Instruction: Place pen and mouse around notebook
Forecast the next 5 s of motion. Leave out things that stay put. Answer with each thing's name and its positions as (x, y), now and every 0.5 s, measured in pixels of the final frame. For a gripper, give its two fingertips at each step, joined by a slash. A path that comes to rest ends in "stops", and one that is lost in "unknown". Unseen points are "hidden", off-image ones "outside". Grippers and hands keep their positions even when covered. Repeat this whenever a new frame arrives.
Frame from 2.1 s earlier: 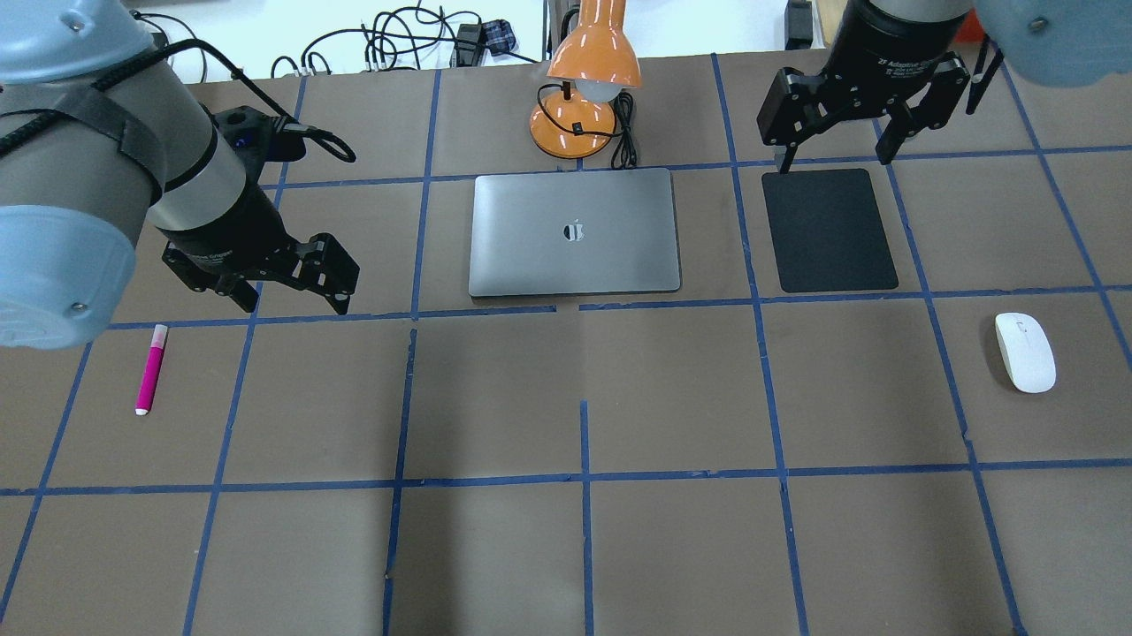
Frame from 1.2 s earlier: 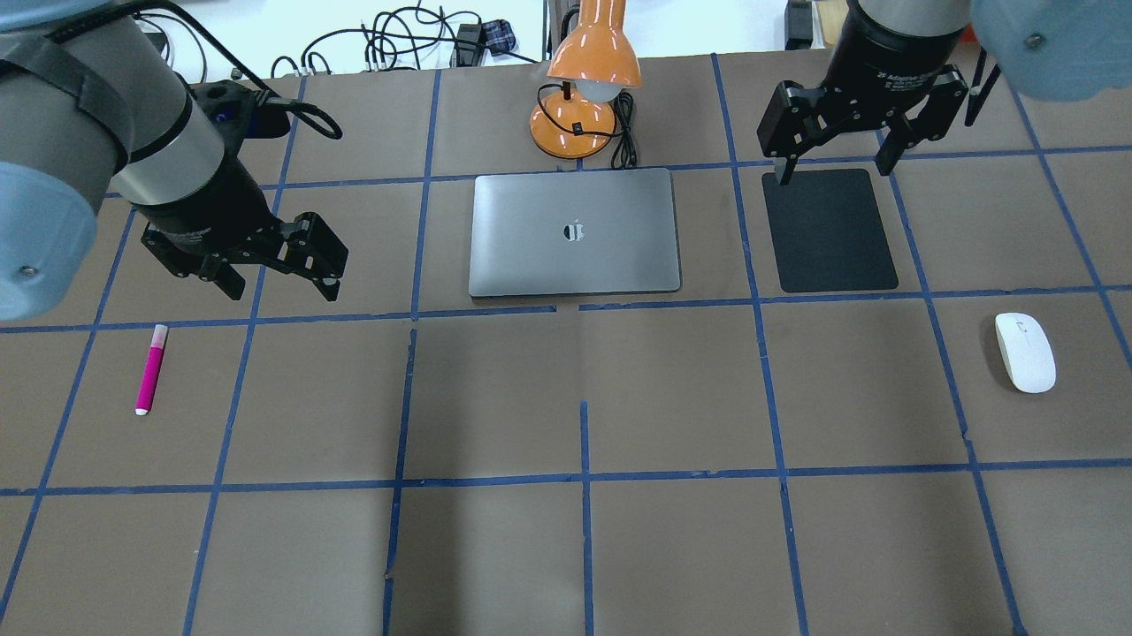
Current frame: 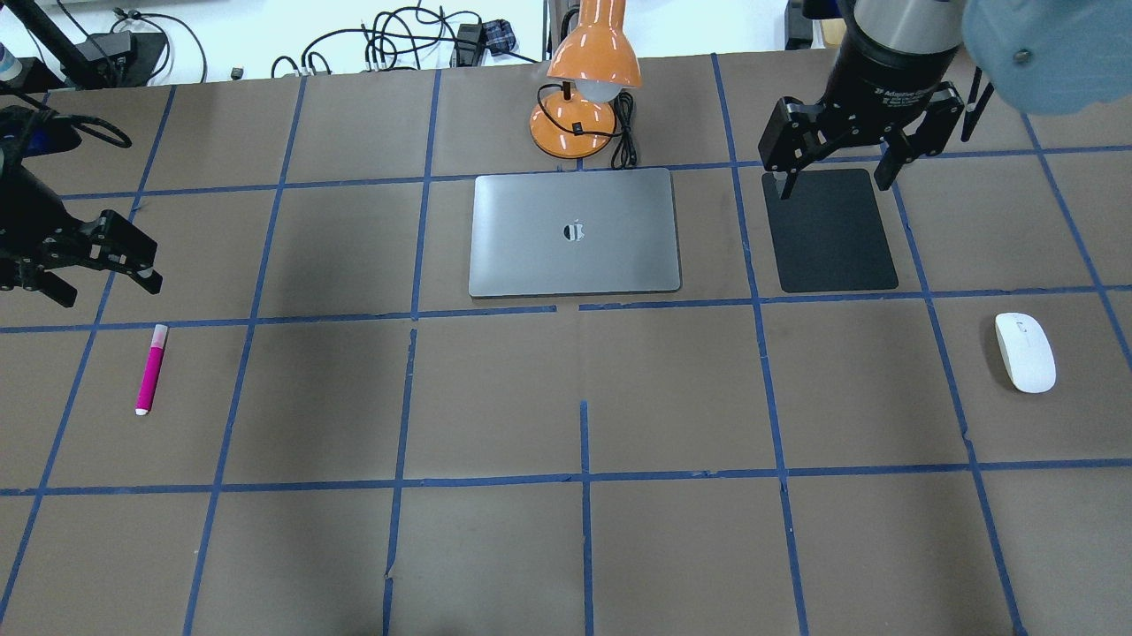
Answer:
pink marker pen: (150, 369) (150, 369) (150, 369) (150, 369) (149, 370) (146, 371) (139, 370) (150, 348) (222, 319) (330, 300) (431, 310)
white computer mouse: (1024, 352) (1024, 352) (1024, 352) (1024, 352) (1030, 350) (1037, 348) (1041, 345) (1039, 345) (1007, 316) (944, 259) (896, 233)
robot's left gripper: (76, 299)/(155, 287) (44, 302)/(116, 299) (79, 346)/(143, 345) (99, 354)/(160, 352) (116, 360)/(172, 358) (132, 364)/(169, 363) (138, 368)/(149, 368) (136, 348)/(148, 346) (216, 306)/(228, 301) (327, 292)/(337, 285) (420, 300)/(427, 291)
robot's right gripper: (784, 193)/(875, 185) (807, 210)/(895, 200) (928, 266)/(1002, 257) (988, 334)/(1055, 327) (996, 357)/(1059, 350) (998, 359)/(1060, 352) (1020, 360)/(1053, 356) (1025, 349)/(1052, 346) (1029, 341)/(1049, 339) (961, 255)/(981, 253) (860, 224)/(878, 223)

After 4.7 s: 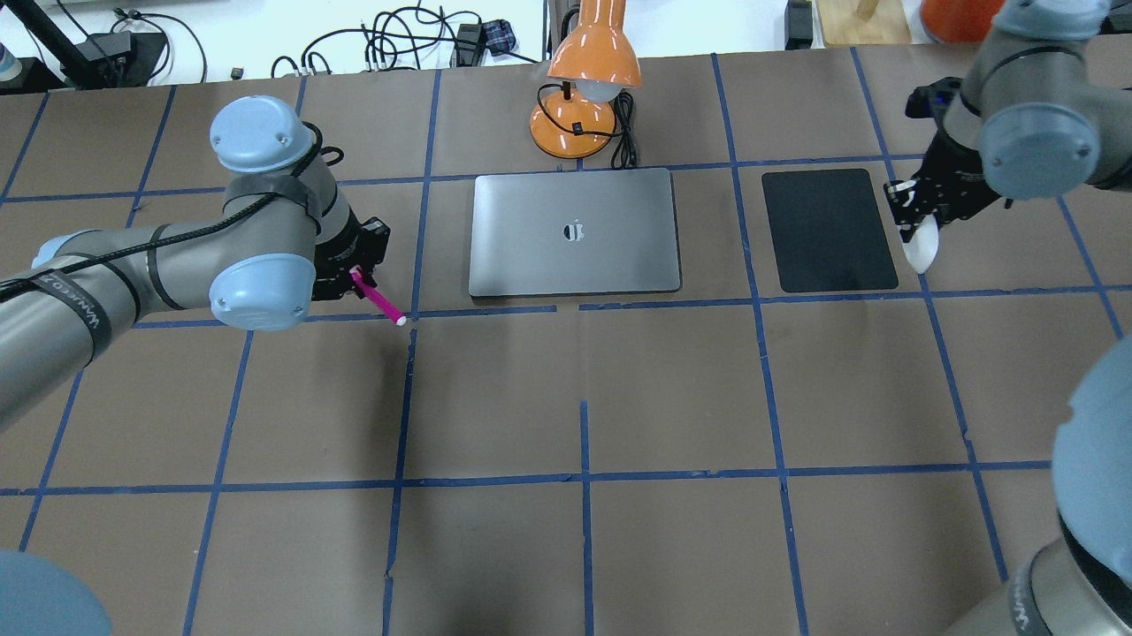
pink marker pen: (371, 293) (467, 320) (542, 341) (575, 353) (583, 355) stops
white computer mouse: (920, 237) (881, 231) (851, 230) (833, 236) stops
robot's left gripper: (363, 293)/(371, 285) (451, 311)/(457, 301) (535, 346)/(539, 335) (564, 357)/(568, 347) (572, 358)/(574, 347) (576, 361)/(578, 350) (574, 371)/(581, 336) (543, 348)/(576, 295) (470, 309)/(525, 272) (396, 288)/(462, 267) (320, 270)/(396, 254)
robot's right gripper: (905, 236)/(925, 235) (853, 221)/(871, 220) (845, 228)/(865, 227) (823, 217)/(885, 214) (840, 158)/(910, 156) (808, 126)/(890, 115) (770, 147)/(861, 137) (777, 164)/(868, 153) (794, 161)/(887, 151) (788, 158)/(883, 154) (782, 161)/(877, 158)

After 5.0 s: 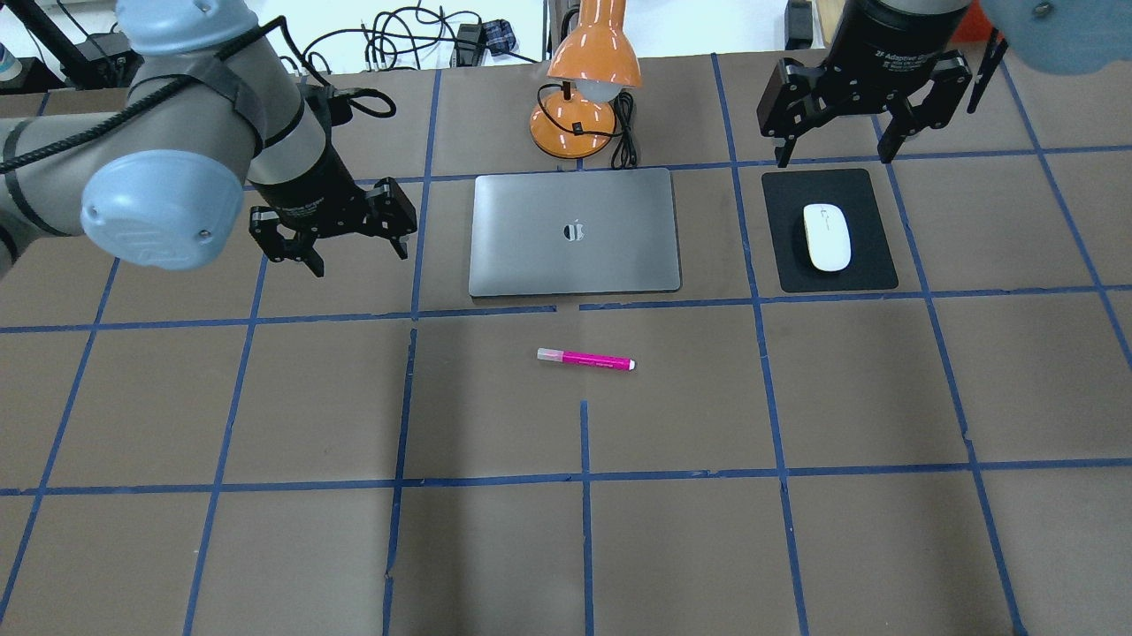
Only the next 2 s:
robot's left gripper: (327, 271)/(402, 255) (237, 260)/(321, 258) (237, 276)/(323, 265) (243, 279)/(329, 268) (246, 281)/(333, 274)

